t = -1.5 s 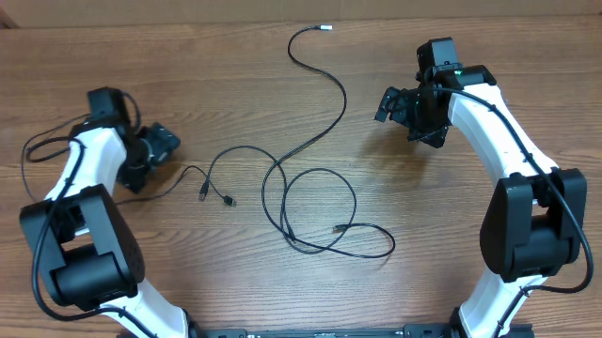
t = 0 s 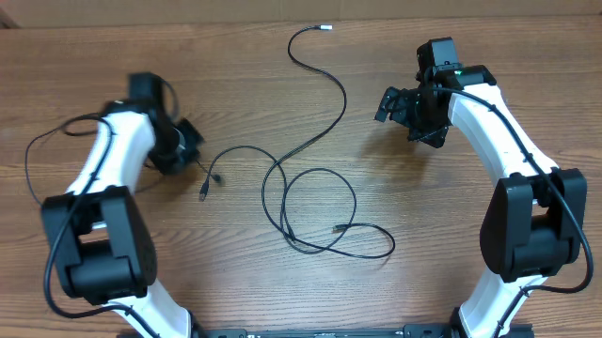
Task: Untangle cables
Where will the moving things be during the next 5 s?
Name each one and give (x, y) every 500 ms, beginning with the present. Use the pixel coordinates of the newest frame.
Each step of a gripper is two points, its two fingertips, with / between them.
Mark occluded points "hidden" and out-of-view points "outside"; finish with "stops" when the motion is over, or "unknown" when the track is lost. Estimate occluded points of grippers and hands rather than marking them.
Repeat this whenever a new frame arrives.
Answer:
thin black cable: (105, 169) (95, 169) (85, 169) (71, 167) (45, 173) (45, 177) (45, 181) (44, 186) (39, 192) (38, 189) (62, 175)
robot's left gripper: (196, 158)/(196, 158) (115, 129)/(115, 129) (125, 149)/(132, 139) (108, 153)/(117, 142) (72, 186)/(96, 151) (67, 138)/(77, 121) (110, 159)/(129, 138) (71, 197)/(106, 165) (40, 202)/(69, 168) (55, 201)/(75, 179) (89, 159)/(98, 150)

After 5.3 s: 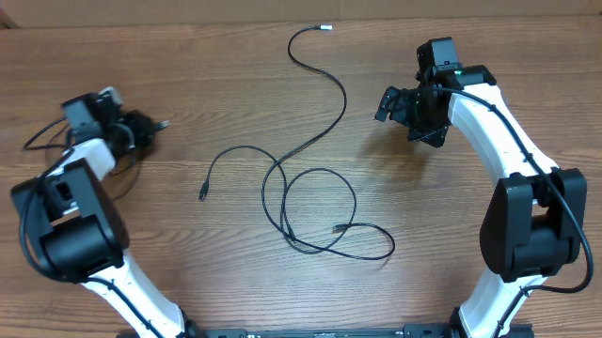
thin black cable: (97, 160) (104, 153) (112, 146) stops
robot's left gripper: (146, 132)/(158, 124) (129, 144)/(159, 121) (144, 104)/(144, 104) (247, 185)/(248, 185) (288, 183)/(298, 183) (287, 183)/(301, 183) (283, 179)/(292, 180) (273, 170)/(281, 171) (269, 175)/(280, 175) (272, 156)/(272, 156) (263, 165)/(273, 166)

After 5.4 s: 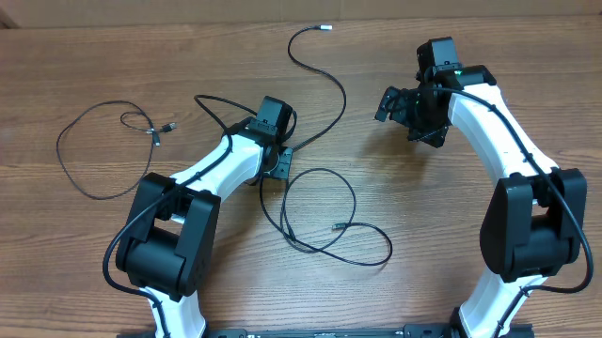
robot's left gripper: (265, 165)/(276, 167) (266, 164)/(278, 166) (276, 167)/(279, 168) (273, 185)/(273, 185) (297, 154)/(298, 154) (301, 163)/(324, 165) (278, 197)/(300, 196) (285, 190)/(303, 188) (297, 188)/(308, 187) (291, 192)/(313, 189) (303, 191)/(304, 191)

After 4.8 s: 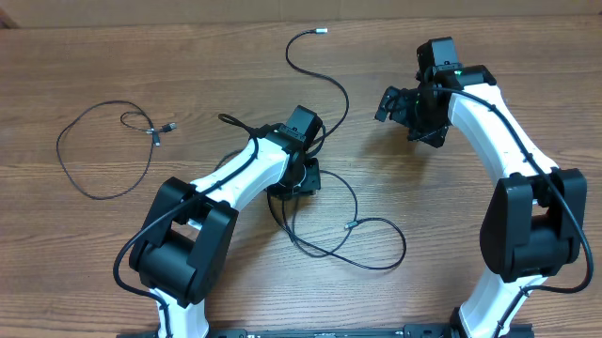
black USB cable: (293, 199) (301, 200) (311, 188) (312, 179) (283, 198) (275, 216) (281, 222) (287, 225) (287, 225) (286, 223) (278, 192)
long black cable with silver plugs: (328, 167) (328, 167) (331, 158) (334, 150) (334, 151) (333, 153) (333, 153) (333, 153) (334, 153) (333, 153) (319, 145)
robot's left gripper: (298, 191)/(308, 190) (332, 201)/(332, 201) (359, 166)/(359, 166) (327, 118)/(327, 118) (241, 136)/(241, 136) (230, 169)/(230, 169) (240, 185)/(240, 185) (248, 194)/(262, 196) (273, 217)/(285, 219) (279, 234)/(279, 234) (244, 185)/(244, 185)

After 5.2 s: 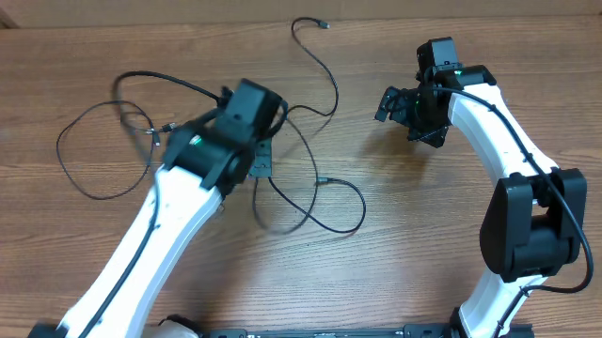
black USB cable: (275, 174) (259, 150) (240, 152) (222, 154) (234, 164) (249, 174) (252, 177) (254, 180) stops
long black cable with silver plugs: (312, 140) (310, 153) (314, 154) (317, 155) stops
robot's left gripper: (240, 151)/(240, 151) (213, 136)/(214, 136) (177, 130)/(178, 129) (134, 134)/(134, 134) (188, 161)/(188, 161) (199, 172)/(200, 172) (195, 186)/(211, 181) (206, 182)/(244, 170) (217, 158)/(237, 154) (225, 157)/(246, 155) (237, 162)/(246, 162)

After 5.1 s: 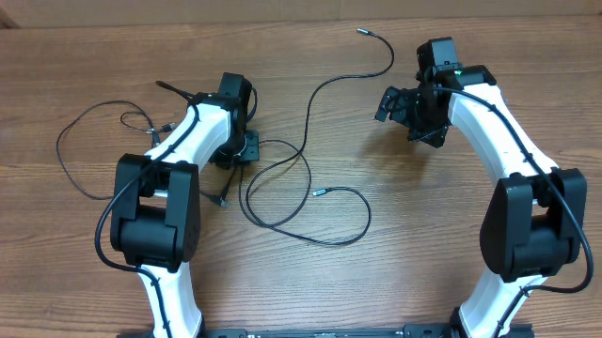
thin black cable: (113, 143) (113, 143) (113, 143) (113, 143) (111, 143) (106, 145) (102, 146) (90, 152) (82, 156) stops
black USB cable: (258, 182) (261, 152) (254, 120) (193, 111) (153, 114) (146, 137) (139, 160) (124, 164) (112, 167) (105, 168) (98, 169)
robot's left gripper: (239, 163)/(243, 163) (244, 151)/(245, 151) (228, 92)/(228, 92) (140, 66)/(140, 65) (114, 129)/(115, 128) (152, 155)/(152, 155) (110, 170)/(110, 170) (83, 183)/(84, 182) (81, 169)/(100, 130) (158, 163)/(190, 134) (250, 134)/(290, 133)

